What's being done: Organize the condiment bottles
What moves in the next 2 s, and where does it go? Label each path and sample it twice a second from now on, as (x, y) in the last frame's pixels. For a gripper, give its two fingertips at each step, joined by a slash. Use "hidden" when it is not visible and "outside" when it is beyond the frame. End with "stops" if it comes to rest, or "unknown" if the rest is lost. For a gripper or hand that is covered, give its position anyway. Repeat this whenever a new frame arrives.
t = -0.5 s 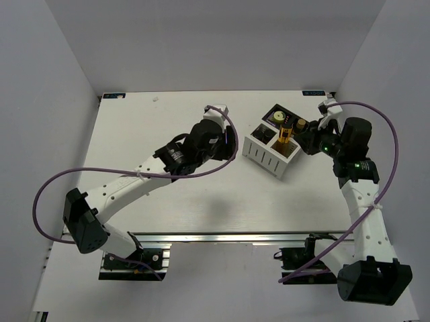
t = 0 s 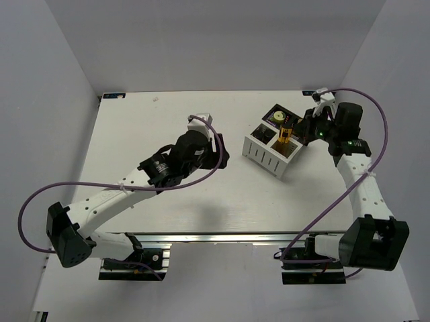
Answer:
yellow condiment bottle: (286, 134) (286, 134) (286, 136) (286, 141) (287, 147)
robot's left gripper: (209, 153)/(228, 155) (204, 157)/(224, 158) stops
robot's right gripper: (294, 127)/(294, 127) (289, 125)/(289, 125) (288, 128)/(288, 128) (290, 135)/(290, 135) (275, 132)/(291, 122)

